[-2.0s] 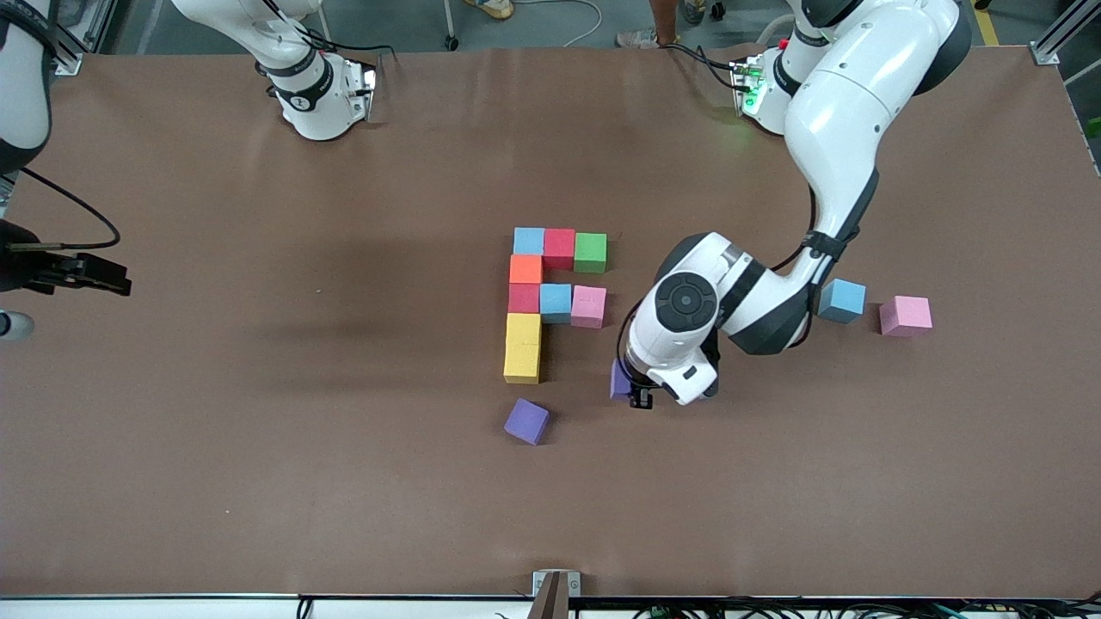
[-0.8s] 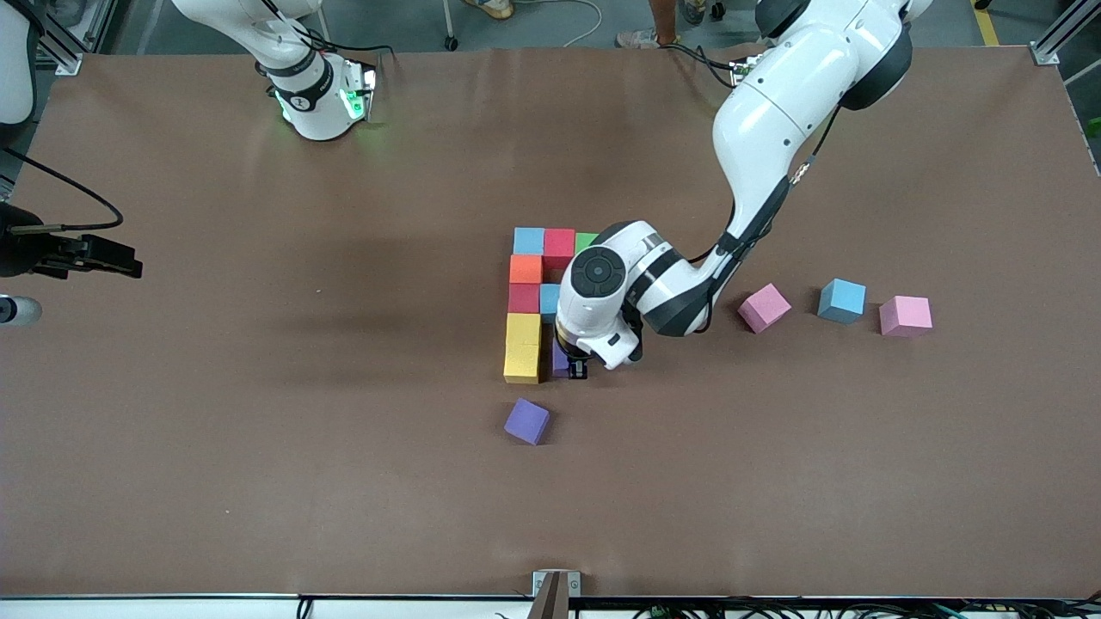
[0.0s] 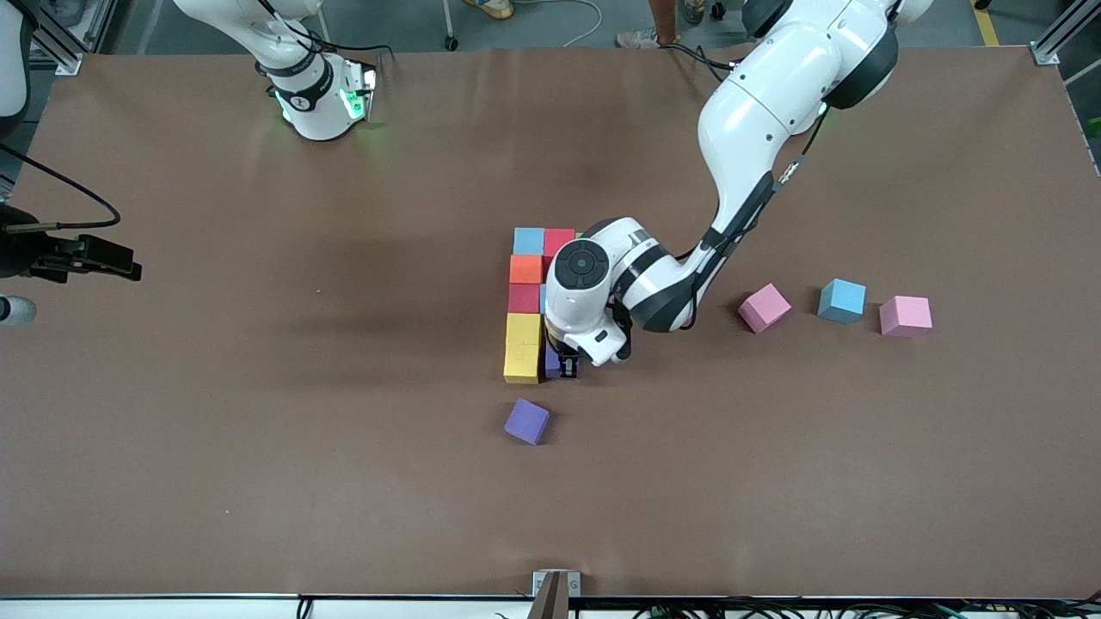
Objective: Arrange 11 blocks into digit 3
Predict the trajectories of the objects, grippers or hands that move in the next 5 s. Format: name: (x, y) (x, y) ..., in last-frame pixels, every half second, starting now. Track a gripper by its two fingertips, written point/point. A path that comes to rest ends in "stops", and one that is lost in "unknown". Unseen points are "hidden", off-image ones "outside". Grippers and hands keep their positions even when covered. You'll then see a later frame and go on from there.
robot's left gripper: (565, 371)/(566, 345) (560, 374)/(560, 347) (558, 375)/(558, 349) (558, 376)/(558, 349) (556, 383)/(558, 340) (563, 381)/(568, 336) (627, 388)/(642, 340) (725, 375)/(746, 328) (766, 361)/(785, 315) (777, 329)/(799, 285) (757, 312)/(780, 273)
robot's right gripper: (69, 276)/(137, 273) (67, 280)/(136, 278) (63, 288)/(134, 285) (57, 266)/(130, 262) (60, 233)/(132, 230) (44, 210)/(119, 207) (54, 212)/(127, 208) stops

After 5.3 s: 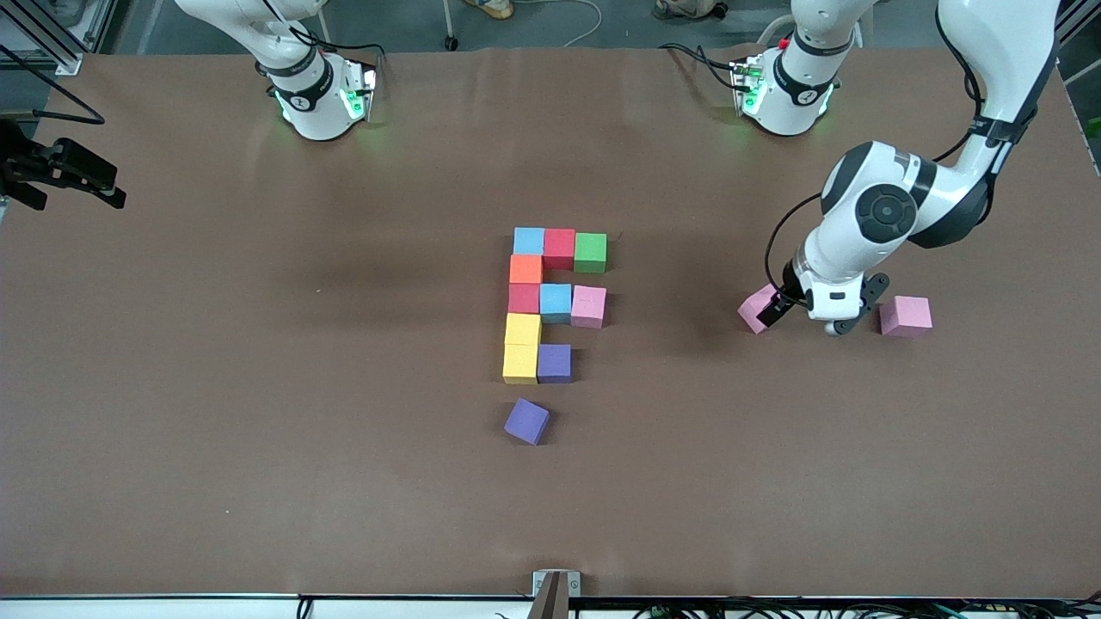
pink block: (764, 308) (764, 308) (764, 308) (764, 309) (759, 322) (747, 349) (692, 382) (629, 388) (608, 390) (599, 380) (592, 370)
robot's left gripper: (765, 317)/(794, 284) (756, 321)/(787, 292) (754, 321)/(786, 294) (753, 319)/(786, 293) (753, 317)/(778, 298) (741, 356)/(759, 336) (683, 390)/(697, 367) (619, 395)/(625, 369) (606, 402)/(607, 376) (601, 393)/(599, 366) (589, 383)/(588, 357)

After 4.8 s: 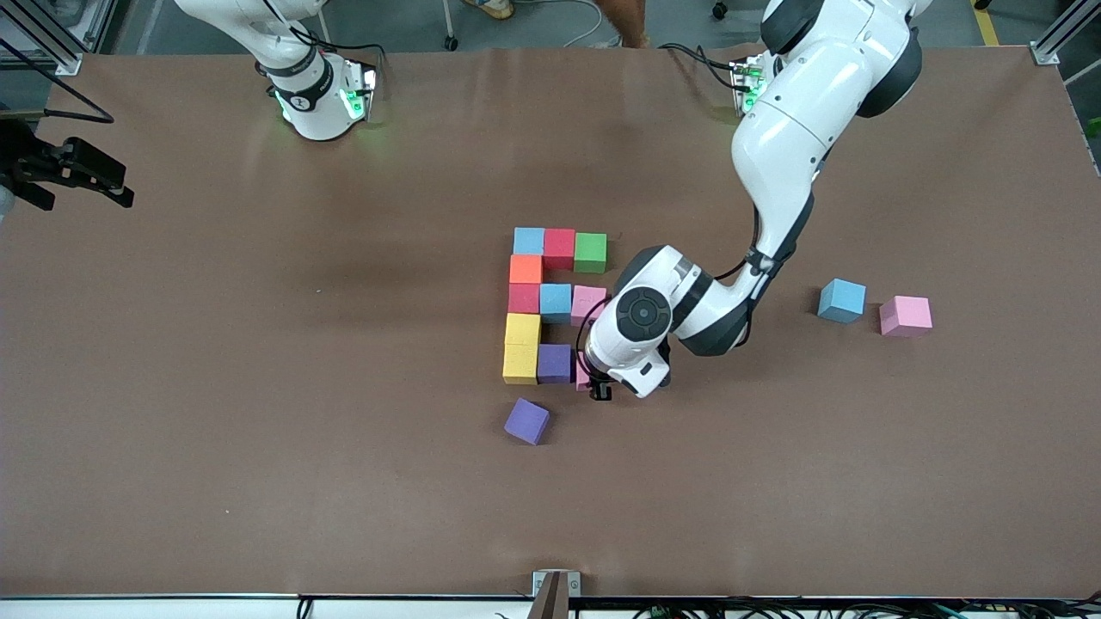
robot's left gripper: (592, 385)/(591, 359) (588, 382)/(587, 356) (587, 380)/(586, 354) (587, 380)/(586, 354) (591, 393)/(590, 347) (589, 398)/(592, 351) (612, 384)/(629, 336) (674, 374)/(711, 332) (753, 352)/(806, 318) (807, 342)/(868, 315) (821, 332)/(885, 309)

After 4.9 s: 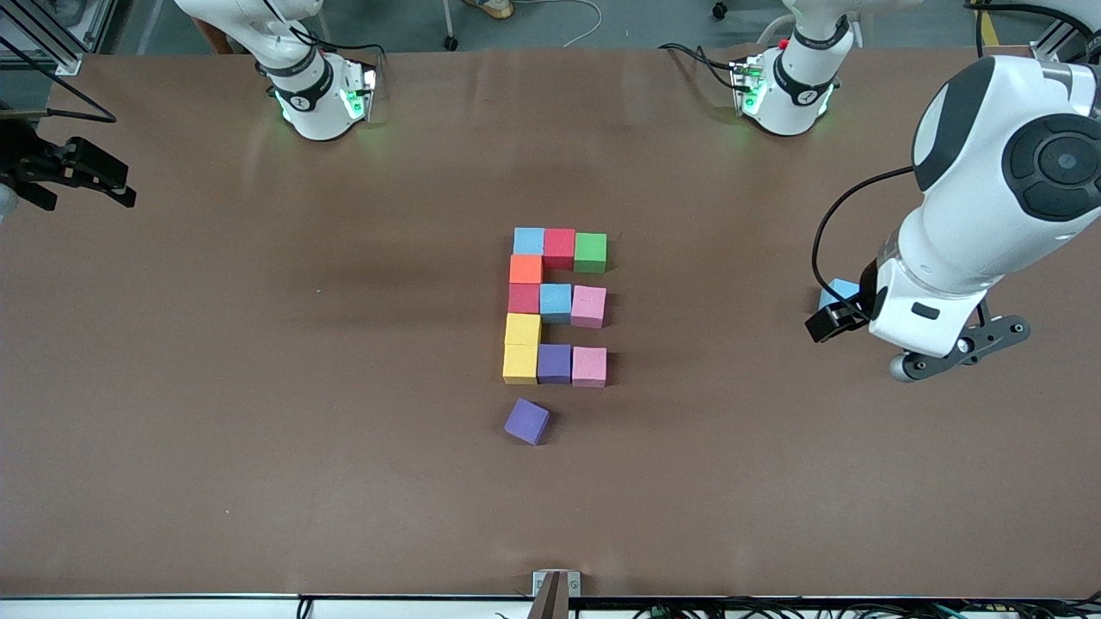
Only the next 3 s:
robot's left gripper: (822, 336)/(884, 311) (898, 297)/(966, 280) (931, 240)/(1001, 224) (933, 225)/(1003, 210) (920, 221)/(989, 208) (900, 216)/(969, 205) (890, 214)/(959, 205)

